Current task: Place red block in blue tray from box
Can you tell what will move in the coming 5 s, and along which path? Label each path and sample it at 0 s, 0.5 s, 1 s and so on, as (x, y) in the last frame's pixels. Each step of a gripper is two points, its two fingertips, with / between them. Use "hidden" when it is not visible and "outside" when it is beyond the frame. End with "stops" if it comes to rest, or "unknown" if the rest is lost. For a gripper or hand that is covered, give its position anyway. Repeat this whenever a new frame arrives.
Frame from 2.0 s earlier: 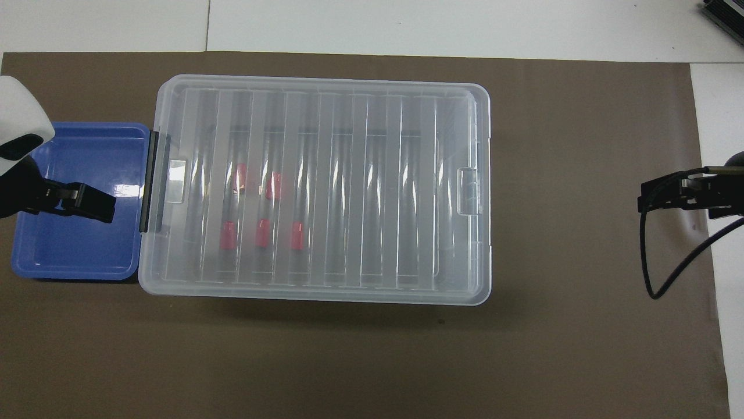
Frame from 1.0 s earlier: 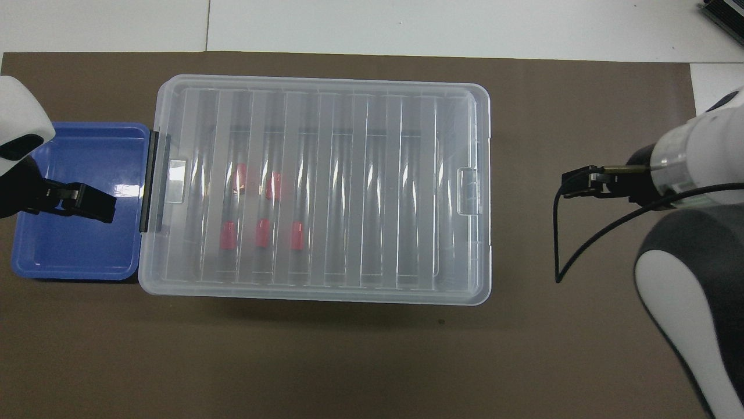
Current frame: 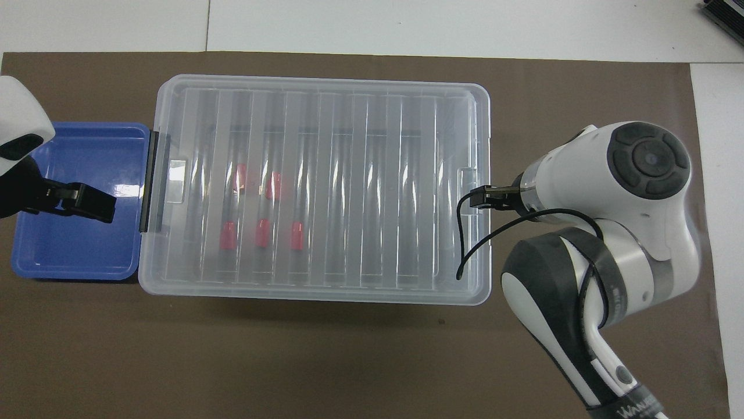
clear plastic box lid: (319, 187) (319, 187) (338, 186) (354, 186) (403, 188) (435, 191) (462, 193) stops
robot's left gripper: (110, 215)/(41, 207) (110, 215)/(41, 207) (110, 214)/(41, 207) (115, 205)/(46, 202) (169, 173)/(107, 175) (223, 173)/(170, 182) (243, 169)/(196, 183) (246, 173)/(199, 180) (246, 170)/(201, 174) (257, 175)/(215, 179) (260, 180)/(220, 185)
robot's right gripper: (533, 206)/(483, 204) (530, 213)/(481, 212) (545, 208)/(497, 210) (572, 201)/(525, 207) (611, 200)/(564, 210) (646, 202)/(602, 216) (657, 203)/(614, 220) (658, 202)/(611, 217) (676, 216)/(613, 218) (695, 204)/(629, 201) (695, 203)/(629, 198)

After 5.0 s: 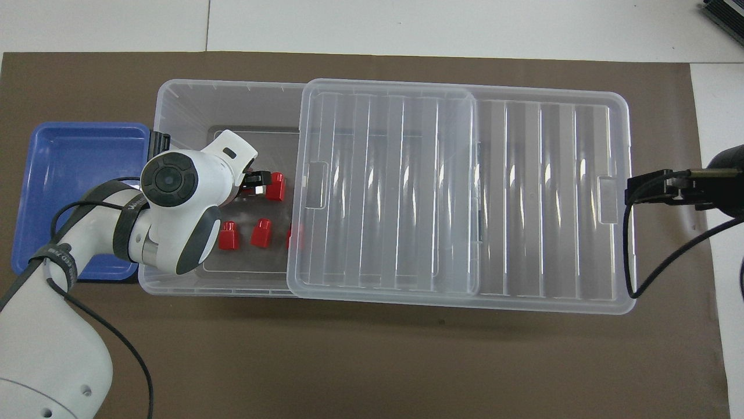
red block: (243, 179) (244, 183) hidden (229, 165) (161, 170) (65, 177) (62, 185) (73, 195) (82, 200) (79, 195) (87, 189)
robot's left gripper: (260, 180)/(220, 185) (255, 182)/(229, 185) (249, 183)/(235, 185) (243, 166)/(226, 170) (156, 175)/(135, 179) (63, 186)/(42, 187) (77, 195)/(59, 194) (81, 203)/(64, 202) (93, 205)/(77, 205) (92, 207)/(77, 208) (99, 192)/(84, 194)
robot's right gripper: (695, 202)/(628, 198) (709, 204)/(643, 198) (714, 205)/(648, 198) (715, 199)/(650, 190) (710, 200)/(646, 192) (708, 202)/(645, 195) (683, 198)/(660, 195) (682, 168)/(681, 168) (655, 150)/(654, 150) (645, 141)/(645, 141) (621, 137)/(620, 137)

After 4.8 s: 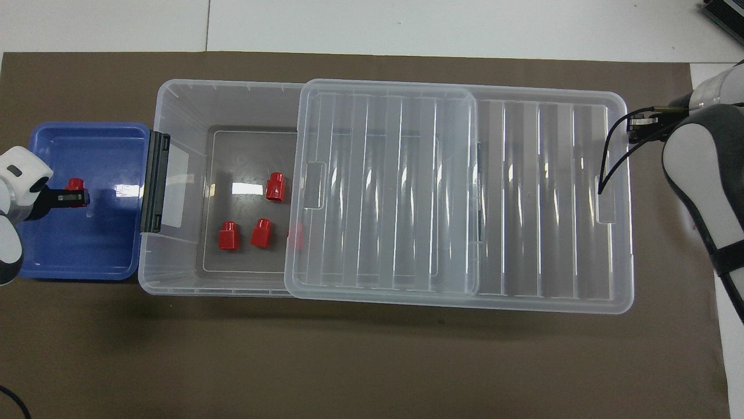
clear plastic box lid: (459, 194) (438, 192) (398, 190) (365, 188) (340, 187) (320, 187) stops
red block: (76, 192) (109, 183) stops
robot's left gripper: (87, 199)/(71, 200) (120, 188)/(105, 189) (115, 189)/(100, 190) (123, 181)/(80, 183) (81, 186)/(28, 187) (134, 187)/(76, 188) (111, 208)/(41, 207) (102, 204)/(34, 205) (94, 202)/(26, 205) (110, 194)/(42, 195) (114, 193)/(48, 193)
robot's right gripper: (630, 139)/(630, 139) (605, 137)/(605, 137) (572, 138)/(572, 138) (538, 145)/(537, 145) (510, 155)/(510, 155) (494, 160)/(494, 160) (495, 160)/(494, 160) (532, 156)/(531, 156) (579, 167)/(577, 167) (654, 182)/(608, 176) (701, 193)/(636, 183)

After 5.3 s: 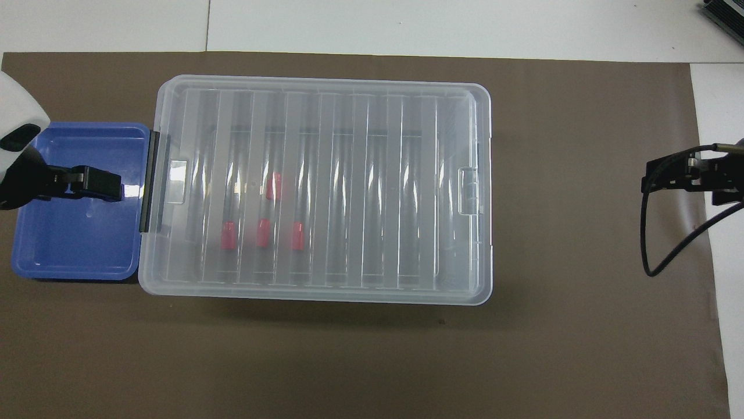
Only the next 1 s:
robot's left gripper: (117, 193)/(51, 193) (132, 188)/(67, 187) (129, 189)/(64, 187)

